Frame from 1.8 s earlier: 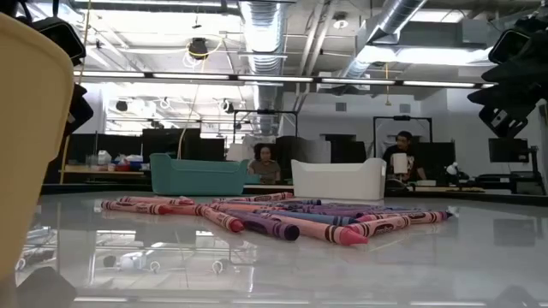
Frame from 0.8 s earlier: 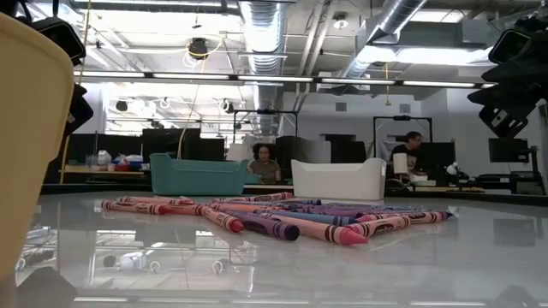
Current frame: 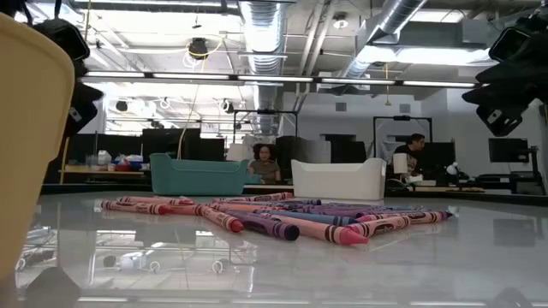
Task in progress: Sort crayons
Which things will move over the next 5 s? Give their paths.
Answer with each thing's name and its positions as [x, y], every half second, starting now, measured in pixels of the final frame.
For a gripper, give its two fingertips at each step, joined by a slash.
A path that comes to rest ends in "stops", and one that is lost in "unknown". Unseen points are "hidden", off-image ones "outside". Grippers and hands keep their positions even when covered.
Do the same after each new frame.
blue crayon: [392, 210] [392, 210] [392, 210] [392, 210] [392, 210] [392, 210] [392, 210] [392, 210] [398, 210] [393, 206] [359, 166]
robot's left gripper: [104, 100]/[94, 81] [132, 107]/[133, 95] [137, 76]/[137, 61] [140, 40]/[135, 19] [158, 25]/outside [160, 53]/[158, 23] [160, 61]/[158, 34] [158, 64]/[156, 38] [157, 68]/[156, 42] [154, 79]/[157, 56] [153, 99]/[161, 87]
robot's right gripper: [469, 92]/[458, 109] [453, 94]/[447, 109] [446, 40]/[437, 58] [437, 5]/[429, 23] [396, 29]/[395, 42] [409, 129]/[408, 133] [396, 179]/[398, 177] [407, 211]/[409, 207] [405, 217]/[407, 214] [408, 219]/[409, 219] [353, 163]/[353, 163]

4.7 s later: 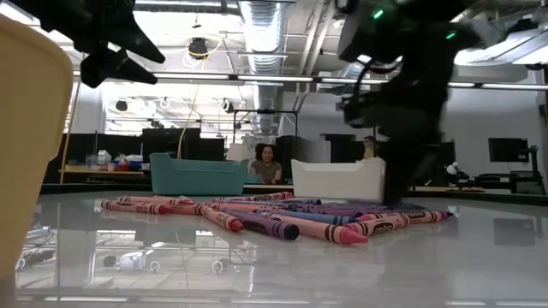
blue crayon: [388, 204] [339, 140] [349, 151] hidden hidden hidden hidden hidden hidden hidden hidden
blue crayon: [356, 206] [356, 206] [356, 206] [356, 206] [356, 206] [356, 206] [356, 206] [360, 207] [364, 207] [367, 207] [362, 200]
robot's left gripper: [158, 81]/[166, 62] [149, 107]/[161, 92] [149, 108]/[160, 92] [149, 107]/[159, 90] [145, 100]/[151, 81] [156, 95]/[161, 73] [152, 94]/[155, 70] [124, 55]/[118, 25] [110, 68]/[100, 44] [110, 67]/[102, 44] [106, 72]/[98, 46]
robot's right gripper: [381, 203]/[381, 203] [340, 142]/[340, 142] [349, 153]/[350, 153] [338, 146]/[347, 146] [354, 128]/[359, 132] [371, 156]/[380, 159] [356, 200]/[366, 199] [356, 191]/[365, 191] [360, 195]/[367, 194] [365, 206]/[372, 202] [373, 215]/[376, 213]

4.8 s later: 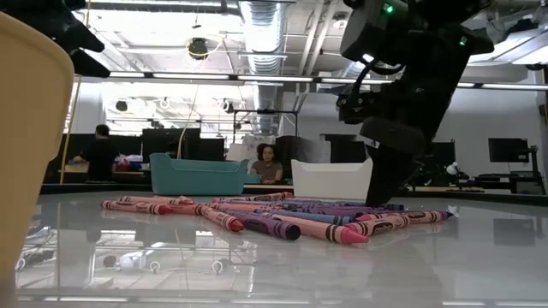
blue crayon: [370, 207] [350, 190] [329, 174] [325, 139] [336, 143] [341, 148] hidden hidden hidden hidden hidden
robot's right gripper: [373, 214]/[377, 211] [369, 213]/[370, 213] [335, 182]/[335, 182] [326, 132]/[326, 132] [340, 146]/[340, 146] [343, 150]/[345, 150] [342, 151]/[346, 151] [321, 157]/[324, 158] [320, 144]/[322, 144] [315, 143]/[323, 142] [320, 206]/[327, 198]

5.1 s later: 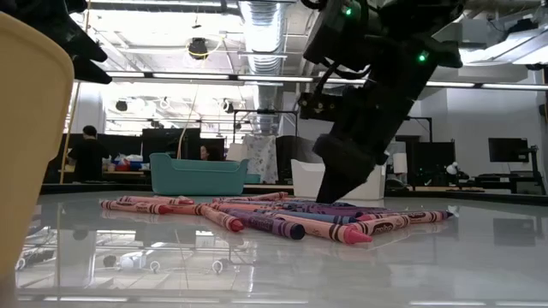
blue crayon: [308, 203] [312, 203] [314, 193] [314, 168] [314, 143] [323, 135] [337, 155] hidden hidden hidden hidden
robot's left gripper: [113, 76]/[108, 55] [113, 76]/[108, 55] [113, 76]/[109, 55] [113, 76]/[109, 55] [112, 77]/[108, 57] [112, 77]/[108, 57] [113, 76]/[108, 57] [113, 76]/[108, 57] [101, 81]/[90, 58] [107, 79]/[98, 58] [109, 78]/[101, 57]
robot's right gripper: [321, 210]/[328, 201] [326, 219]/[329, 216] [322, 212]/[322, 212] [308, 160]/[308, 160] [311, 132]/[312, 132] [326, 138]/[327, 138] [340, 155]/[340, 155] [341, 168]/[346, 167] [309, 124]/[313, 127] [307, 164]/[310, 164] [294, 188]/[298, 188]

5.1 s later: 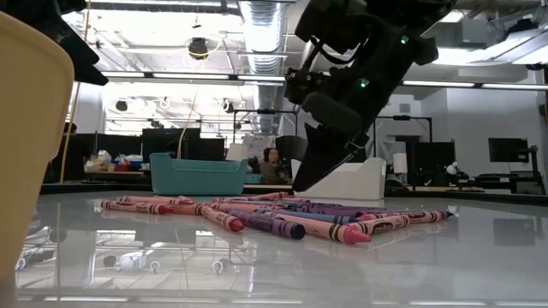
purple crayon: [315, 206] [315, 206] [318, 205] [319, 205] [325, 201] [317, 127] [331, 137] [339, 169] hidden hidden hidden
robot's right gripper: [296, 189]/[299, 189] [298, 190]/[301, 189] [298, 202]/[301, 201] [303, 215]/[305, 213] [304, 199]/[305, 198] [303, 125]/[303, 125] [325, 138]/[325, 138] [336, 169]/[337, 169] [314, 135]/[321, 135] [308, 117]/[314, 117] [283, 176]/[290, 176]

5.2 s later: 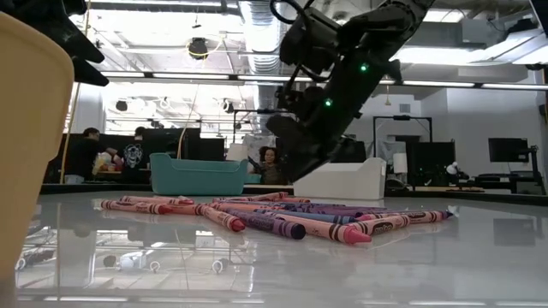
pink crayon: [266, 198] [270, 198] [273, 198] [276, 189] [279, 145] [248, 108] [226, 128] [230, 166] hidden hidden hidden
robot's right gripper: [282, 182]/[290, 181] [288, 190]/[295, 189] [301, 207]/[306, 206] [304, 205]/[305, 205] [286, 146]/[287, 146] [251, 111]/[251, 111] [229, 130]/[230, 130] [228, 148]/[232, 149] [238, 124]/[242, 125] [213, 55]/[216, 60] [149, 115]/[158, 118]

